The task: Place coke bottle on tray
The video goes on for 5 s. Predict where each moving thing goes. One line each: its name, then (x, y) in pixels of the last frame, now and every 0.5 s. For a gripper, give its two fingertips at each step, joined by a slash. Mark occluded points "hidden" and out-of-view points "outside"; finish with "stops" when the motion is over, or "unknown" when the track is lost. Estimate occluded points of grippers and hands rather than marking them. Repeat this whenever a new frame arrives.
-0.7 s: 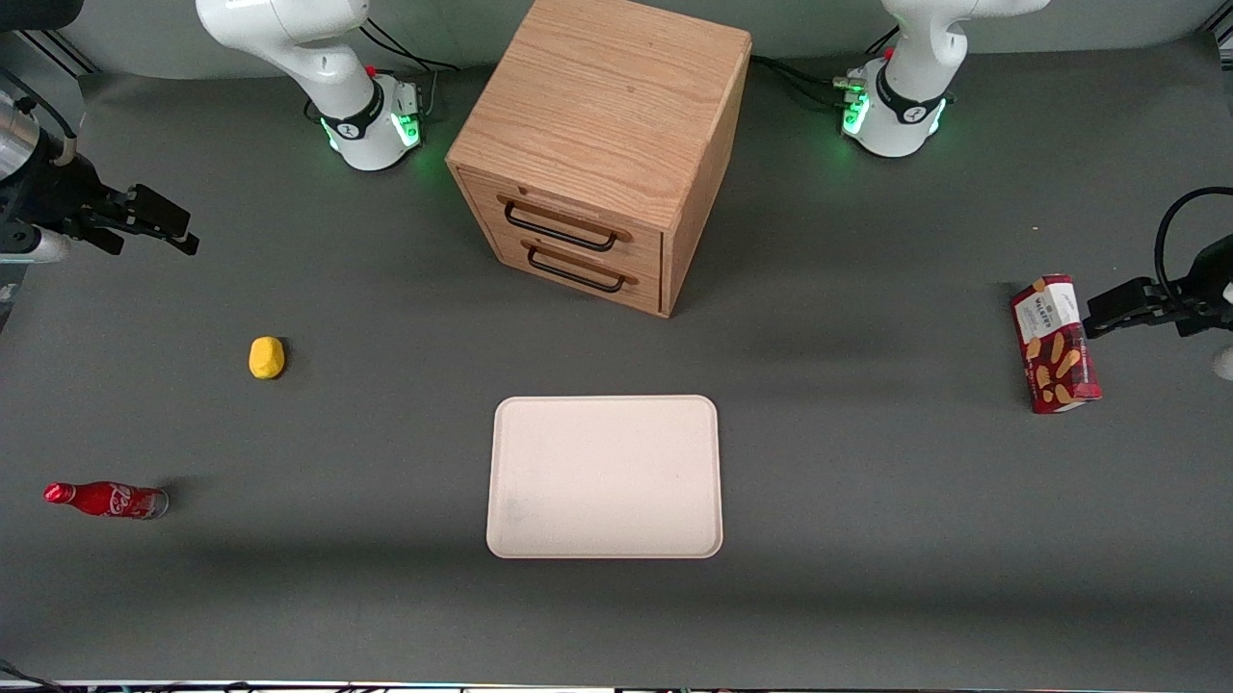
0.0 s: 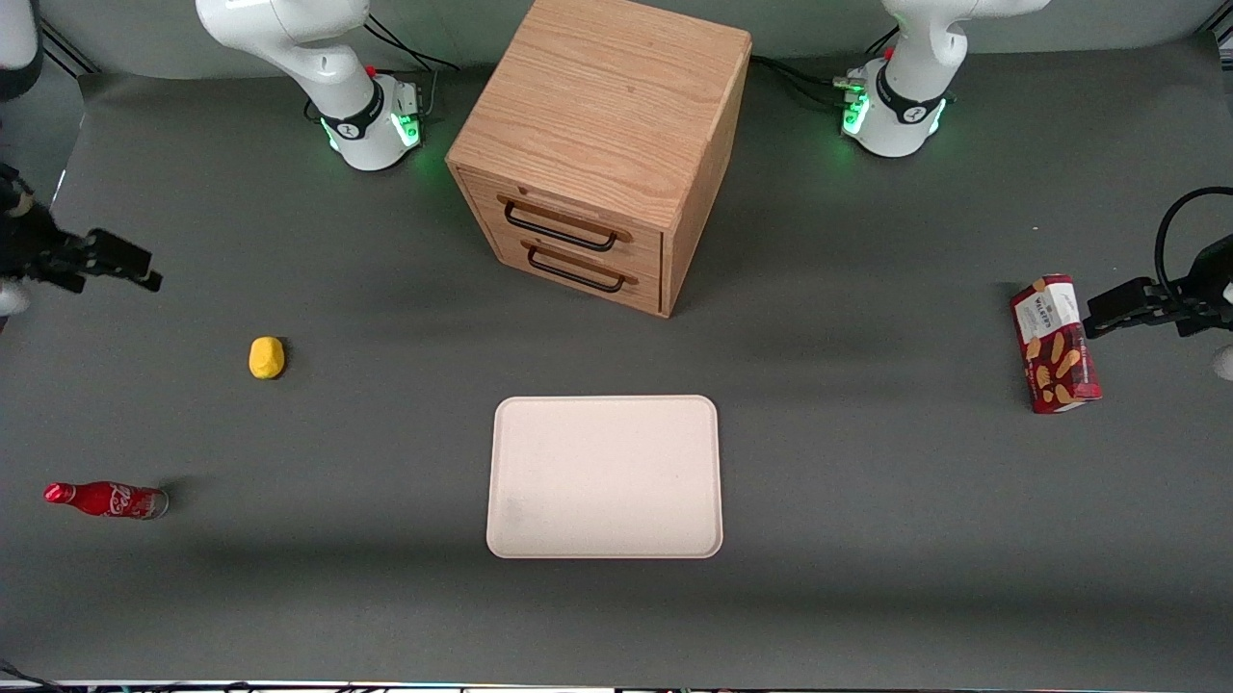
red coke bottle: (112, 500) (112, 500) (112, 500) (112, 500) (112, 500) (112, 500) (115, 497) (123, 489) (148, 440) (181, 383) (338, 376)
gripper: (84, 290)/(155, 288) (18, 403)/(93, 393) (11, 474)/(80, 459) (27, 500)/(94, 484) (44, 510)/(106, 491) (45, 508)/(101, 490) (72, 505)/(92, 498) (80, 498)/(99, 491) (87, 458)/(106, 451) (129, 395)/(152, 389) (289, 380)/(313, 376)

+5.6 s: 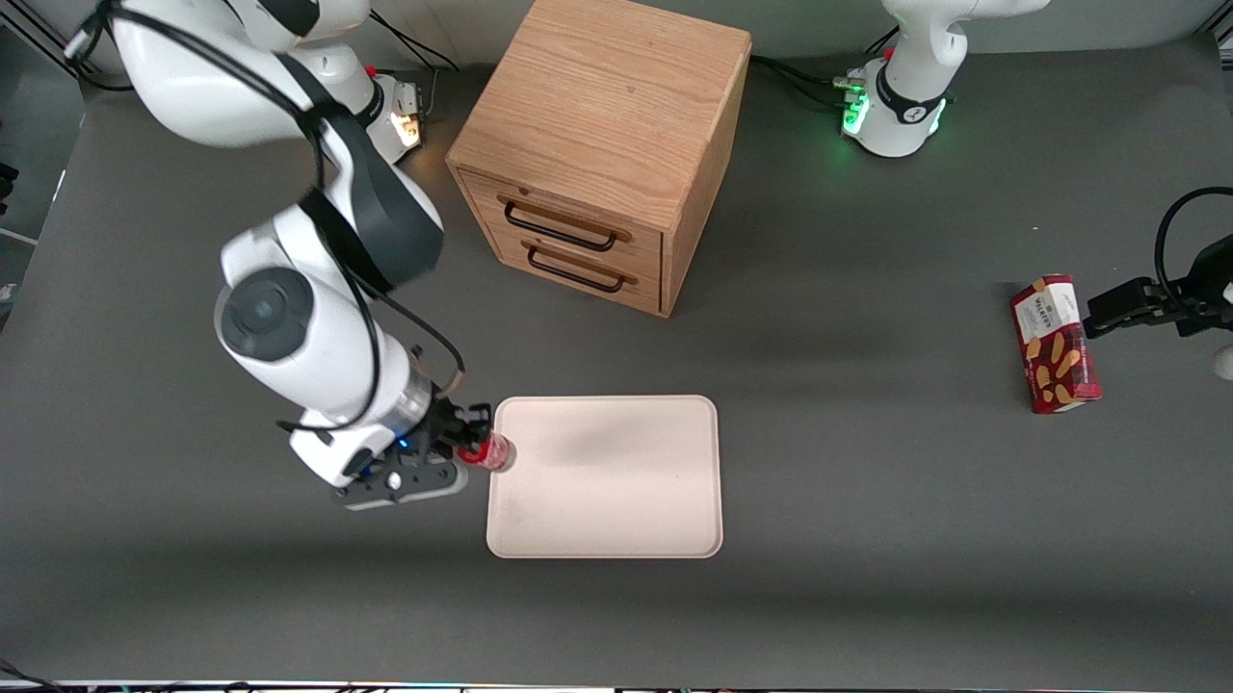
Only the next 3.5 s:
red coke bottle: (485, 450) (509, 489) stops
gripper: (452, 452)/(475, 448) (484, 494)/(504, 490) (489, 501)/(508, 497) (469, 509)/(526, 498) (424, 491)/(488, 484) (274, 404)/(341, 409) (204, 263)/(270, 269) (149, 241)/(218, 243)

